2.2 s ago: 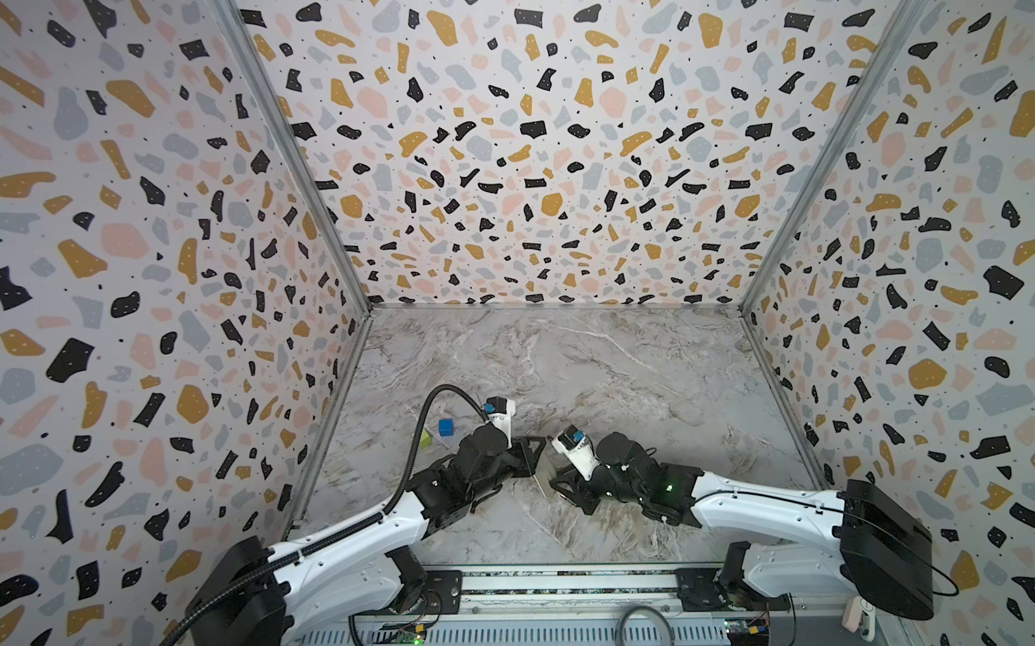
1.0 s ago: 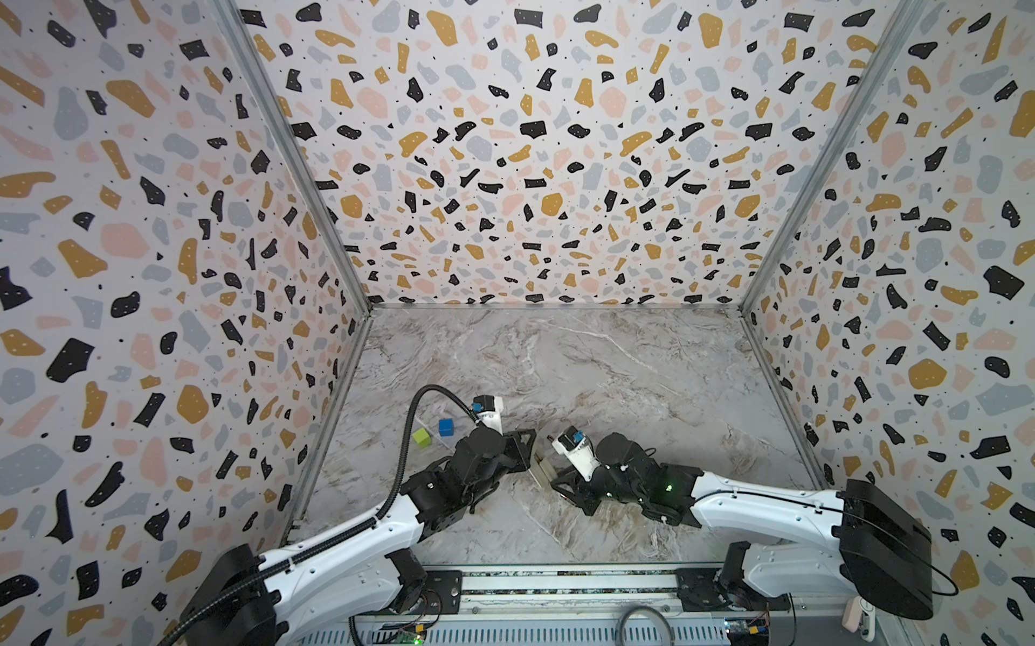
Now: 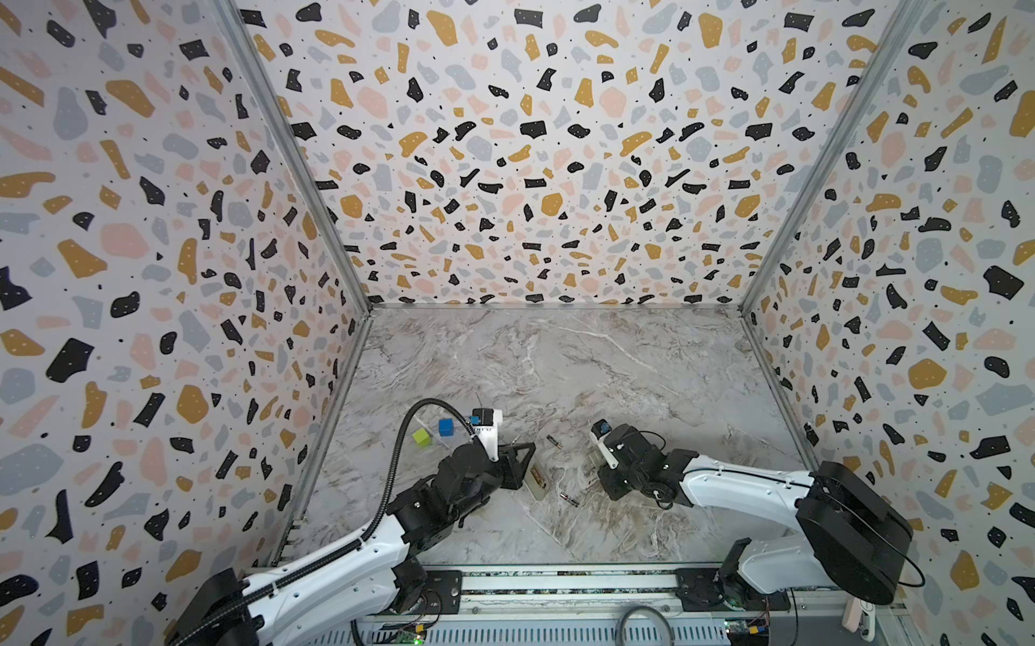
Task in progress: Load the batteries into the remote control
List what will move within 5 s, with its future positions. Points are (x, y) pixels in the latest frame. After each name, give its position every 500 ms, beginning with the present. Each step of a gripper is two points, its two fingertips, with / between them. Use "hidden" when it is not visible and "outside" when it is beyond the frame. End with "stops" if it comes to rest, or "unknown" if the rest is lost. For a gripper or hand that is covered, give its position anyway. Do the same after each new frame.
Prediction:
beige remote control: (535, 476) (535, 480) (535, 488) (529, 503) (522, 512) (522, 511) (522, 511) (522, 510) (522, 509) (530, 507) (540, 503)
left gripper: (535, 446)/(524, 468) (535, 451)/(524, 472) (538, 459)/(524, 480) (533, 474)/(518, 494) (524, 481)/(511, 501) (524, 481)/(511, 501) (524, 480)/(511, 501) (524, 480)/(511, 501) (525, 478)/(511, 499) (530, 475)/(516, 496) (537, 469)/(523, 492)
right gripper: (595, 478)/(602, 468) (593, 477)/(600, 467) (580, 476)/(591, 467) (563, 488)/(575, 480) (555, 499)/(569, 491) (558, 500)/(570, 493) (561, 502)/(571, 495) (563, 502)/(571, 496) (560, 496)/(567, 489) (555, 494)/(561, 487) (547, 498)/(553, 492)

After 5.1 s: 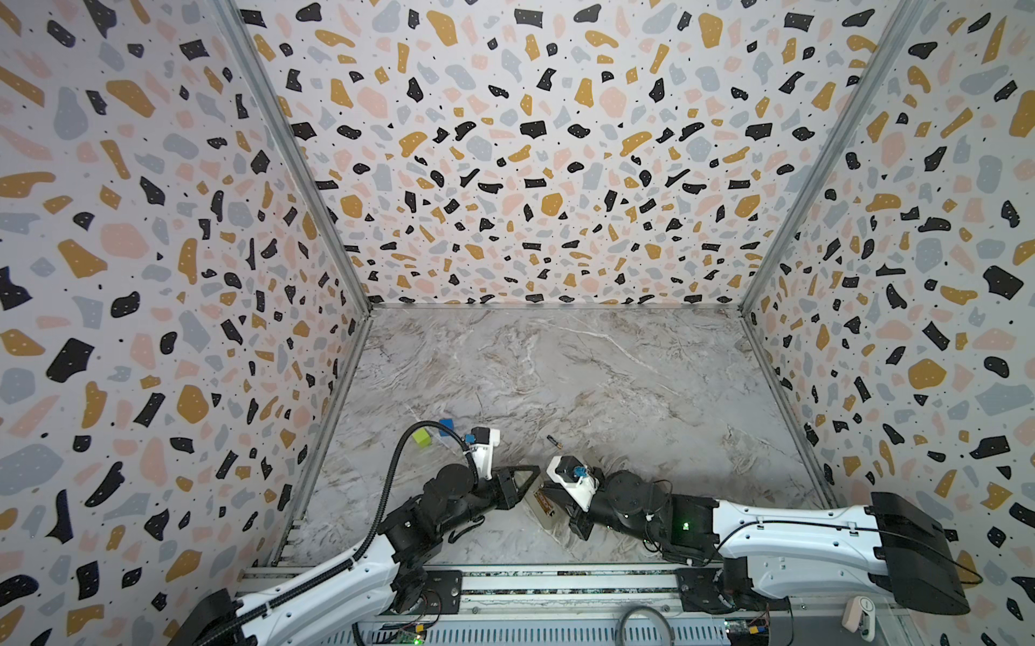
beige remote control: (542, 502) (542, 501) (542, 501) (540, 499) (540, 499) (540, 499) (541, 500) (543, 502) (544, 507) (544, 515) (542, 527)
left gripper: (539, 468)/(524, 491) (540, 466)/(525, 488) (540, 465)/(526, 488) (539, 463)/(524, 485) (539, 461)/(524, 484) (540, 460)/(524, 484) (542, 462)/(526, 485) (544, 466)/(528, 488) (546, 471)/(529, 491) (548, 478)/(531, 499) (551, 493)/(532, 511)
right gripper: (545, 499)/(551, 493) (544, 499)/(550, 493) (542, 499)/(549, 493) (542, 498)/(548, 491) (542, 497)/(548, 491) (542, 497)/(548, 491) (542, 498)/(548, 492) (543, 500)/(549, 493) (545, 503)/(551, 496) (548, 510)/(554, 503) (546, 521)/(551, 513)

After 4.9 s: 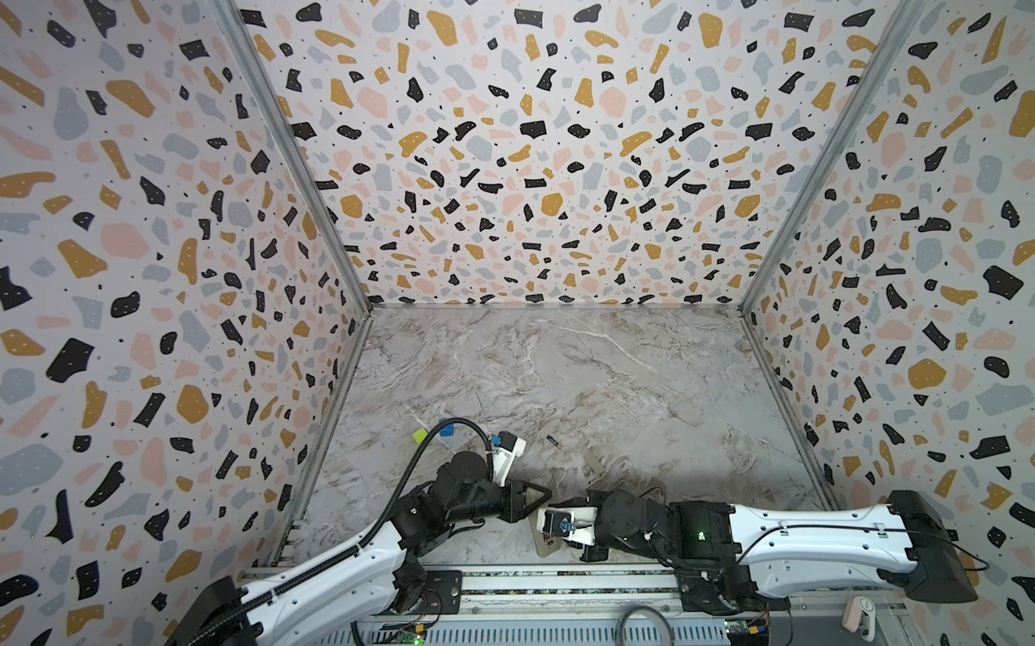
beige remote control: (542, 526) (542, 528) (540, 530) (539, 531) (535, 531) (534, 531) (534, 531) (535, 528) (538, 515) (522, 501) (517, 505)
small black battery: hidden hidden hidden hidden hidden hidden hidden hidden (541, 519) (525, 504) (521, 507)
left gripper: (551, 493)/(532, 510) (551, 494)/(532, 512) (553, 496)/(532, 514) (551, 497)/(530, 515) (548, 501)/(527, 515) (546, 500)/(526, 515) (545, 499)/(526, 515) (545, 496)/(526, 512) (542, 482)/(525, 502) (522, 469)/(507, 491) (517, 473)/(505, 494)
right gripper: (547, 520)/(551, 512) (545, 525)/(550, 517) (543, 528)/(548, 520) (542, 531)/(547, 523) (539, 533)/(543, 525) (538, 533)/(543, 525) (535, 534)/(540, 526) (540, 526)/(546, 518) (570, 479)/(581, 466) (560, 450)/(571, 441) (551, 444)/(561, 438)

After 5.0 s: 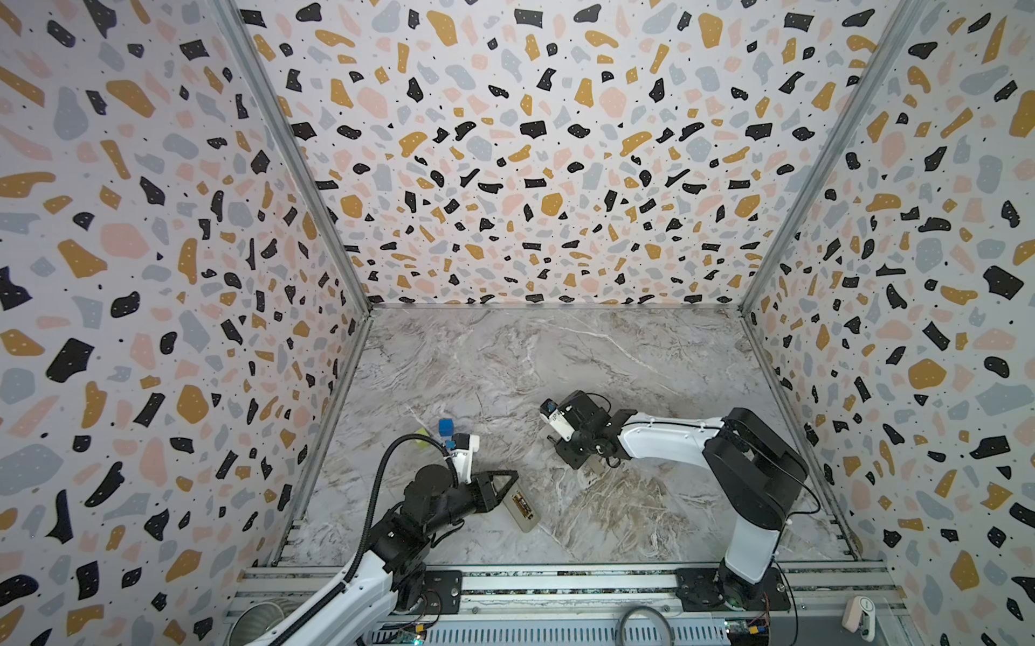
beige remote control: (517, 505) (519, 504) (521, 501) (521, 488) (519, 483) (517, 481) (517, 481) (517, 481) (517, 481) (519, 483) (524, 499)
small black battery: (521, 507) (522, 505) (524, 503) (524, 489) (522, 484) hidden hidden hidden hidden hidden (526, 501)
left gripper: (517, 473)/(505, 494) (517, 472)/(505, 493) (516, 471)/(504, 492) (513, 459)/(501, 481) (508, 454)/(498, 480) (504, 451)/(495, 478) (503, 451)/(495, 478) (503, 451)/(495, 478) (504, 451)/(496, 477) (508, 454)/(498, 479) (522, 470)/(508, 491)
right gripper: (551, 444)/(561, 438) (552, 444)/(560, 438) (552, 445)/(557, 439) (540, 459)/(547, 452) (527, 485)/(533, 478) (524, 486)/(530, 480) (523, 486)/(529, 480) (522, 486)/(529, 480) (520, 486)/(528, 479) (522, 489)/(531, 481) (542, 505)/(548, 496)

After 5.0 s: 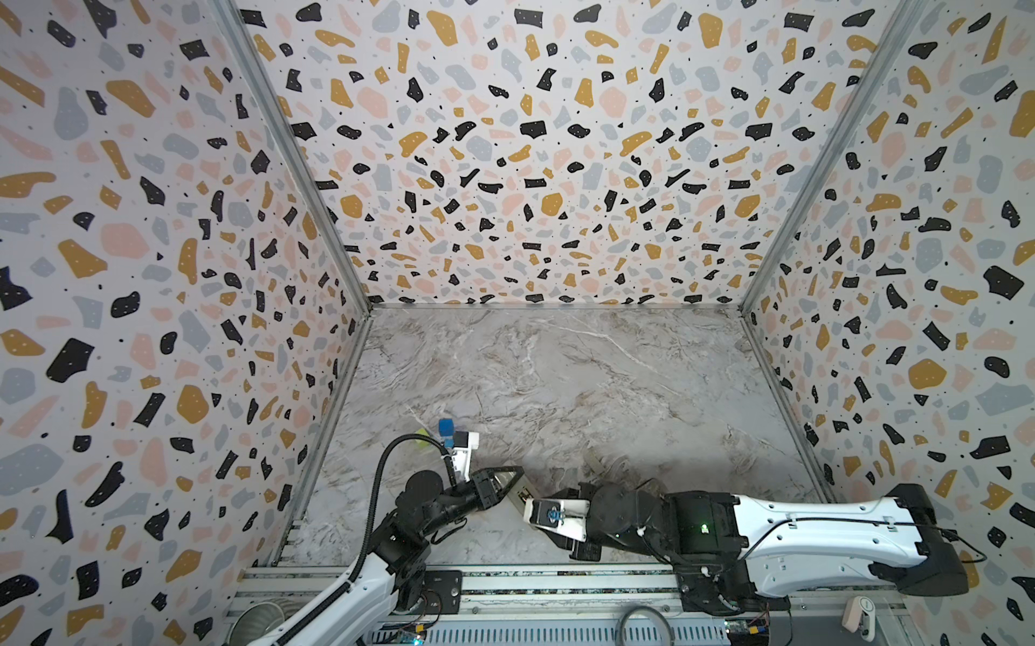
small black battery: (526, 501) (528, 516) (529, 522) (529, 522) (527, 522) (526, 518) (524, 517) (524, 518) hidden (527, 502) (527, 496)
small black battery: (529, 497) (532, 514) (534, 520) (534, 520) (532, 520) (530, 517) (529, 515) (529, 517) hidden (532, 499) (531, 492)
right gripper: (542, 505)/(548, 496) (541, 524)/(546, 515) (538, 531)/(543, 523) (535, 531)/(540, 523) (534, 531)/(539, 523) (532, 528)/(537, 520) (530, 526)/(535, 518) (527, 523)/(532, 515) (532, 502)/(539, 493) (579, 460)/(592, 451) (584, 467)/(597, 456)

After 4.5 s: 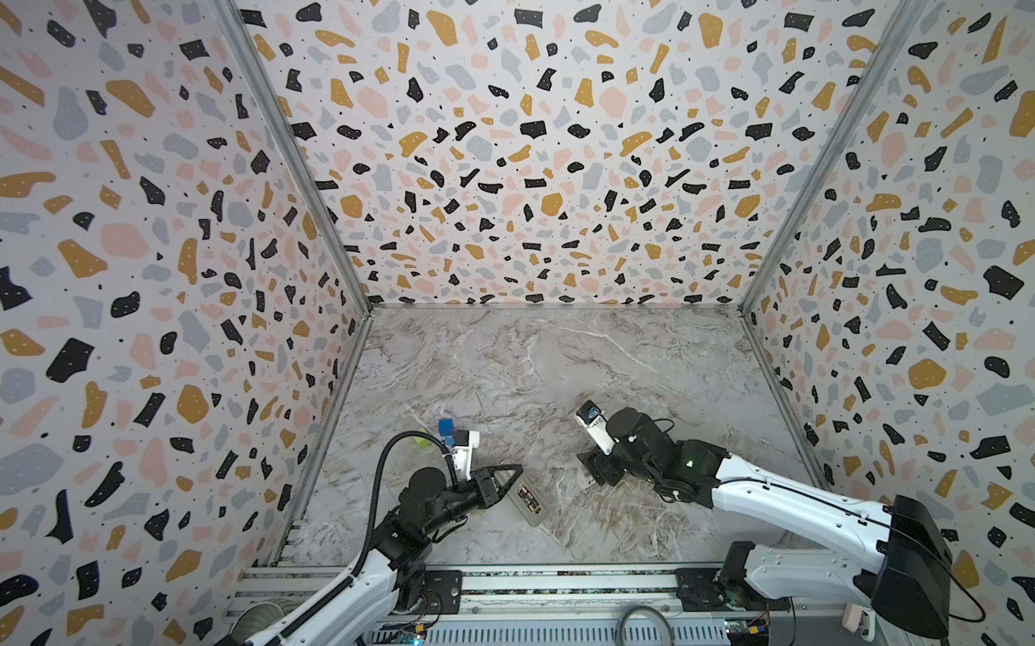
beige remote control: (524, 499) (524, 494) (524, 491) (524, 491) (524, 491) (524, 489) (522, 486) (519, 476) stops
small black battery: (527, 502) (527, 496) (527, 493) (527, 493) (527, 492) (527, 491) (526, 488) (524, 480) (522, 476) (522, 476) hidden
small black battery: (532, 499) (531, 492) (530, 489) (530, 489) (530, 489) (530, 488) (529, 484) (526, 476) (524, 473) (524, 473) hidden
left gripper: (522, 467)/(508, 488) (520, 462)/(507, 483) (519, 460)/(506, 481) (519, 460)/(506, 481) (519, 460)/(506, 481) (519, 459)/(506, 480) (517, 455)/(505, 478) (511, 449)/(500, 473) stops
right gripper: (579, 460)/(592, 451) (584, 467)/(597, 456) (587, 473)/(600, 462) (587, 476)/(598, 467) (589, 478)/(598, 468) (589, 478)/(597, 468) (589, 476)/(597, 467) (566, 476)/(574, 467) (539, 483)/(547, 473) (530, 483)/(538, 473) (527, 483)/(535, 473)

